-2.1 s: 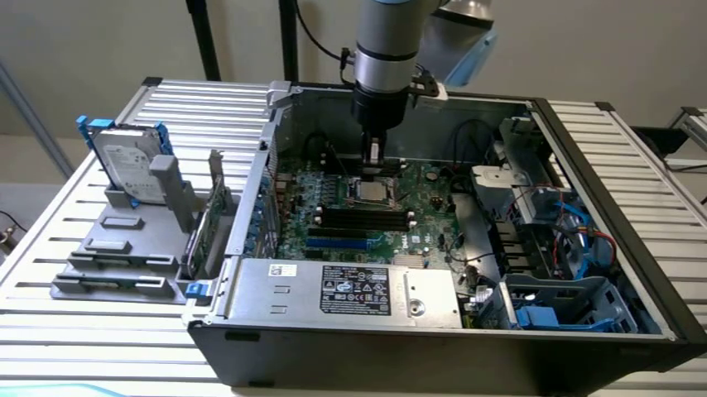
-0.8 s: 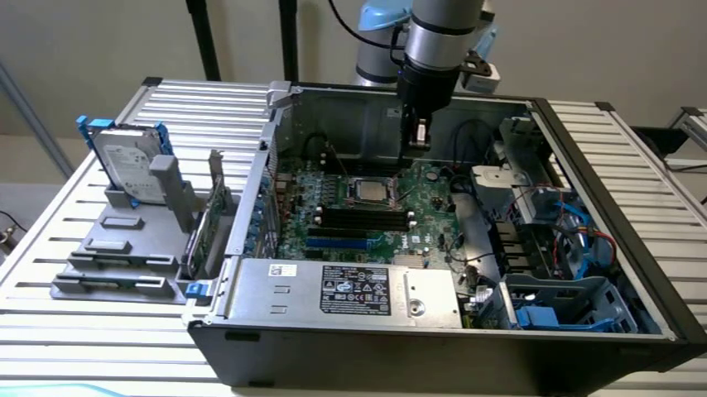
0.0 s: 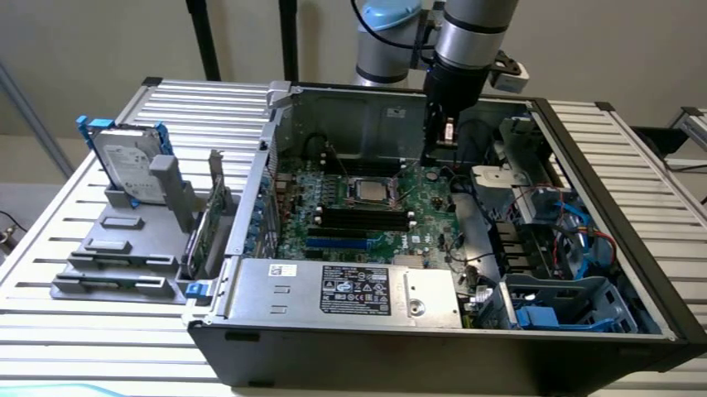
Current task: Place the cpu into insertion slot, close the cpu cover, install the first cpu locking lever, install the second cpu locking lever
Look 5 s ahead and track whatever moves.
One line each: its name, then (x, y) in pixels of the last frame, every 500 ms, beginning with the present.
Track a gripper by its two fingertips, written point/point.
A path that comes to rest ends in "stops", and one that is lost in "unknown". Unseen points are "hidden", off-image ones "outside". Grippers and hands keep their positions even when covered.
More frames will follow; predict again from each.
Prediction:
metal cpu cover: (407, 182) (407, 182) (395, 184) (374, 186) (374, 188) stops
gripper: (426, 167)/(426, 167) (428, 171)/(428, 171) (428, 175)/(428, 175) (434, 174)/(434, 174) (434, 178)/(434, 178) (427, 182)/(427, 181) (413, 182)/(413, 182) (400, 183)/(400, 183) (389, 184)/(389, 183) (377, 184)/(377, 183) (366, 184)/(366, 183)

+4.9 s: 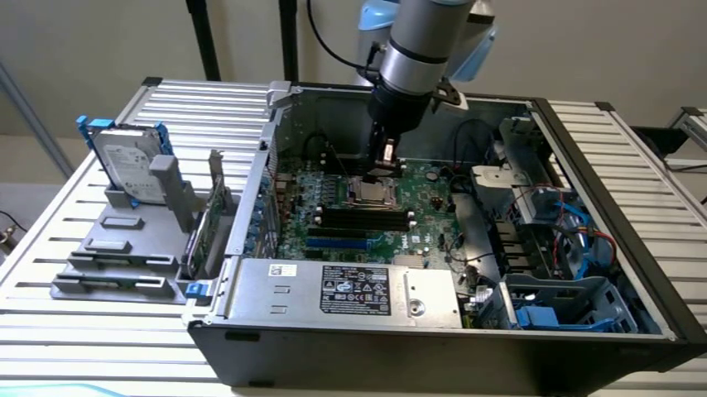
gripper: (368, 184)/(368, 183) (358, 183)/(358, 183) (355, 184)/(355, 183) (354, 187)/(354, 186) (353, 191)/(353, 190) (351, 194)/(351, 194) (350, 197)/(350, 197) (349, 195)/(349, 194) (339, 191)/(339, 191) (331, 190)/(332, 190) (331, 190)/(331, 190)

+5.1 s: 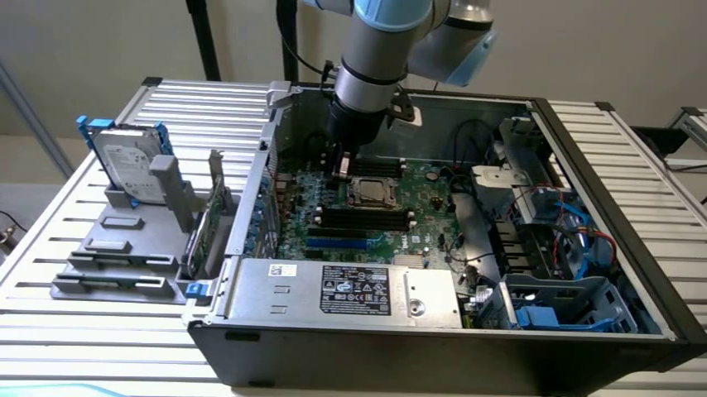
gripper: (331, 190)/(331, 190) (331, 190)/(331, 190) (329, 188)/(329, 188) (323, 183)/(323, 182) (320, 177)/(320, 176) (319, 174)/(319, 173) (319, 172)/(319, 172) (319, 170)/(319, 170) stops

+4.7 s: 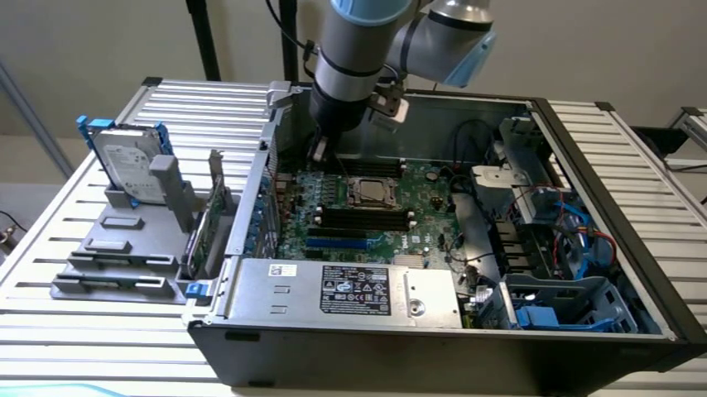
metal cpu locking lever: (339, 161) (339, 161) (339, 161) (339, 161) (339, 161) (339, 161) (340, 161) (344, 162) (355, 165) (362, 167) (362, 167)
gripper: (321, 166)/(321, 166) (321, 164)/(321, 164) (322, 161)/(322, 161) (323, 158)/(323, 158) (324, 156)/(324, 156) (326, 153)/(326, 153) (328, 151)/(328, 151) (333, 151)/(333, 150) (345, 151)/(345, 151) (354, 152)/(354, 152) (354, 156)/(354, 155)

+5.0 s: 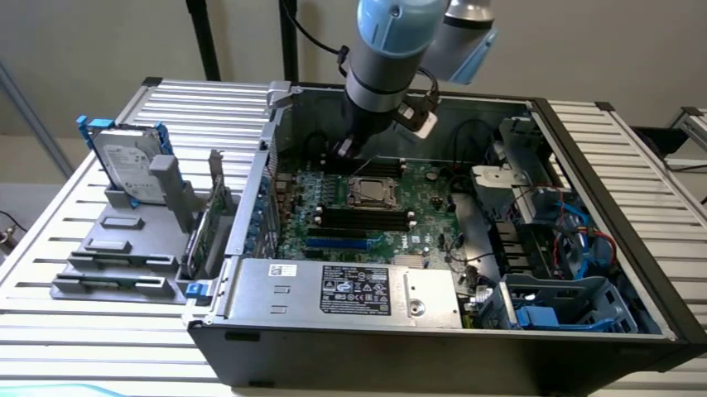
gripper: (354, 156)/(354, 155) (353, 161)/(354, 161) (353, 165)/(353, 165) (353, 169)/(353, 169) (352, 172)/(352, 172) (351, 172)/(351, 172) (353, 172)/(353, 172) (354, 173)/(354, 173) stops

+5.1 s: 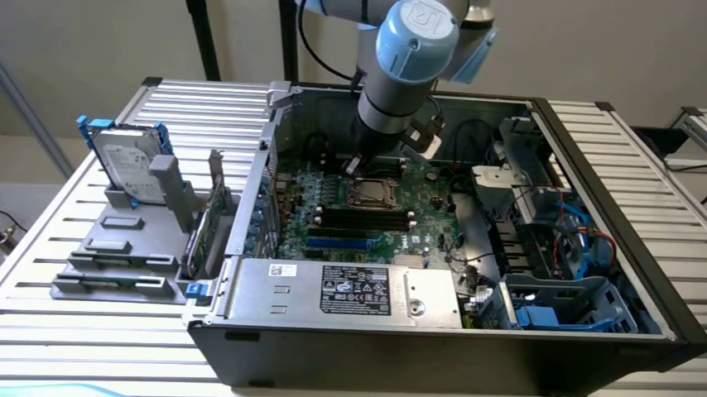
gripper: (358, 175)/(358, 175) (360, 176)/(361, 175) (363, 176)/(363, 176) (365, 177)/(366, 177) (367, 178)/(367, 177) (369, 178)/(369, 177) (371, 178)/(371, 178) (372, 178)/(372, 178) stops

